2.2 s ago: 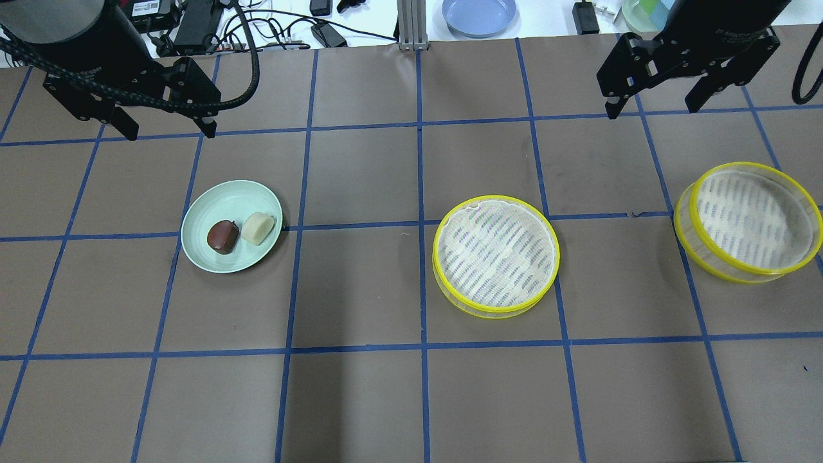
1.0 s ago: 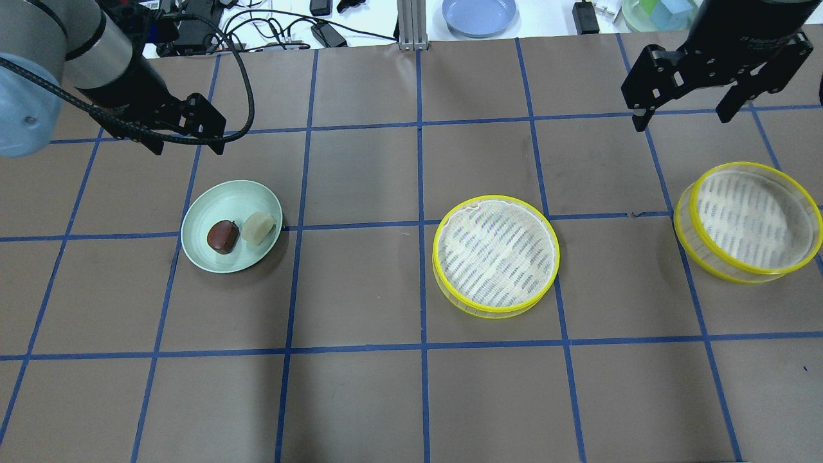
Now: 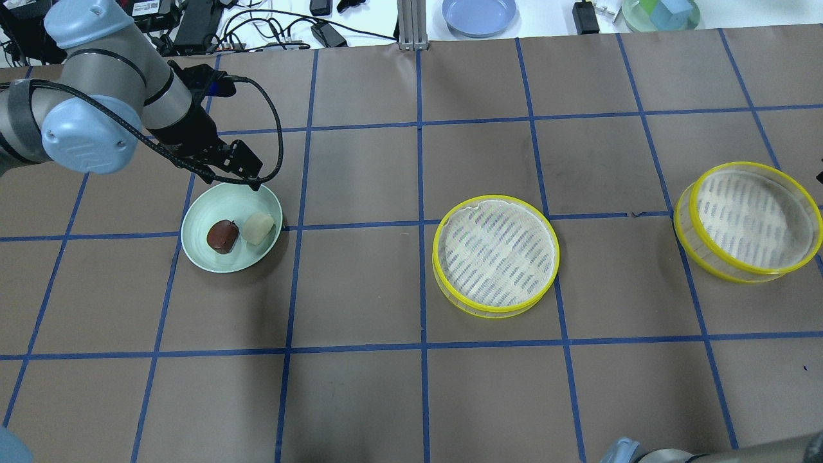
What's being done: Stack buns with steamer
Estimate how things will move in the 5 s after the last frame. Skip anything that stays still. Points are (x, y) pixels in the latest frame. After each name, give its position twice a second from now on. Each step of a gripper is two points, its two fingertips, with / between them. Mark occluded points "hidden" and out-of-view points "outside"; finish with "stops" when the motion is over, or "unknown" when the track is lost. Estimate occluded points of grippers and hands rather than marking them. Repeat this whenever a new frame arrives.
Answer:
white bun: (259, 229) (259, 229) (256, 227) (252, 223) (248, 219) (255, 204) (280, 182) (369, 188) (418, 218) (453, 246) (463, 262)
yellow-rimmed steamer tray: (748, 223) (748, 223) (748, 217) (748, 208) (747, 199) (727, 192) (691, 189) (671, 198) (668, 200) (663, 200) (650, 199)
robot's left gripper: (215, 182)/(257, 188) (229, 204)/(269, 209) (240, 215)/(276, 220) (253, 221)/(269, 225) (255, 218)/(255, 218) (230, 195)/(230, 195) (274, 173)/(275, 173) (363, 179)/(364, 178) (437, 202)/(437, 201) (449, 241)/(450, 240) (450, 253)/(453, 253)
robot's right gripper: outside (815, 199)/outside (788, 205)/(811, 190) (793, 198)/(796, 196) (798, 173)/(801, 171) (779, 162)/(783, 160) (746, 168)/(751, 166) (731, 175)/(736, 173) (727, 176)/(732, 174) (723, 177)/(728, 176) (711, 177)/(716, 176)

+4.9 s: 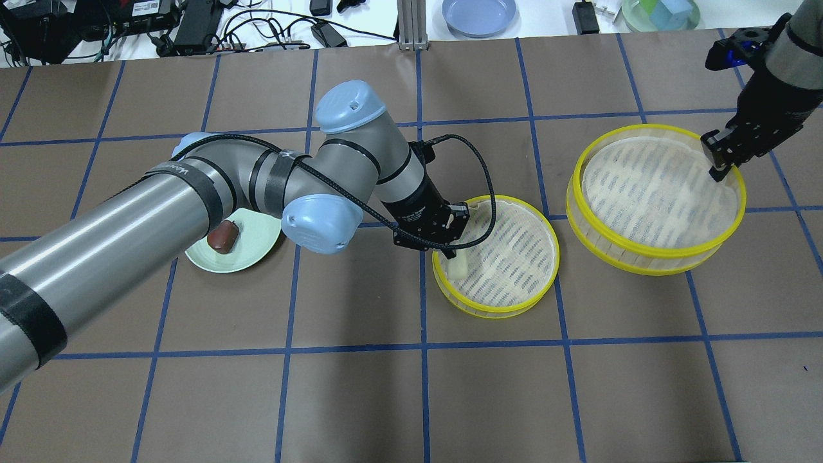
white bun: (458, 262) (481, 261) (477, 261) hidden hidden hidden hidden hidden hidden hidden hidden
brown bun: (222, 237) (222, 237) (222, 237) (222, 237) (222, 237) (222, 237) (221, 236) (219, 221) (277, 208) (336, 195) (401, 215)
yellow-rimmed steamer tray: (656, 199) (620, 201) (558, 211) (532, 219) (506, 227) (503, 237) (503, 239) (505, 242) stops
robot's left gripper: (451, 254)/(452, 253) (429, 232)/(458, 220) (296, 169)/(342, 161) (195, 166)/(240, 170) (193, 199)/(229, 215) (207, 220)/(240, 236) (217, 225)/(239, 236) (221, 212)/(227, 214) (253, 174)/(257, 175) (329, 176)/(333, 175) (407, 202)/(411, 201)
robot's right gripper: (714, 177)/(719, 176) (685, 179)/(690, 178) (618, 193)/(624, 192) (569, 200)/(573, 199) (554, 208)/(559, 207) (556, 217)/(560, 215) (555, 218)/(560, 217) (558, 220)/(562, 219) (557, 225)/(576, 218) (559, 177)/(609, 158) (603, 114)/(674, 94)

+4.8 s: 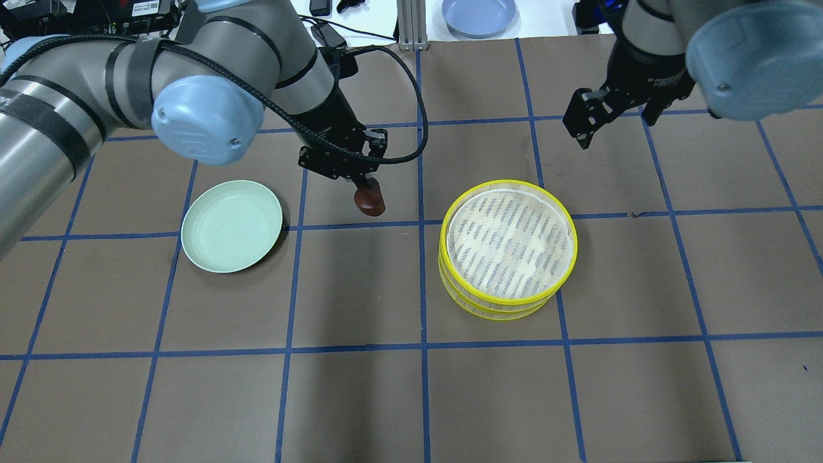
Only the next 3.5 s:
brown bun: (369, 198) (438, 235) (483, 257) (479, 250) stops
robot's left gripper: (365, 187)/(369, 187) (457, 224)/(461, 222) (478, 251)/(482, 250) (465, 252)/(494, 243) (424, 232)/(476, 219) (352, 187)/(408, 176) (253, 156)/(315, 153) (172, 143)/(241, 141)
robot's right gripper: (583, 143)/(644, 122) (607, 107)/(681, 88) (595, 115)/(669, 102) (593, 118)/(668, 106) (593, 119)/(667, 108) (589, 112)/(662, 101) stops

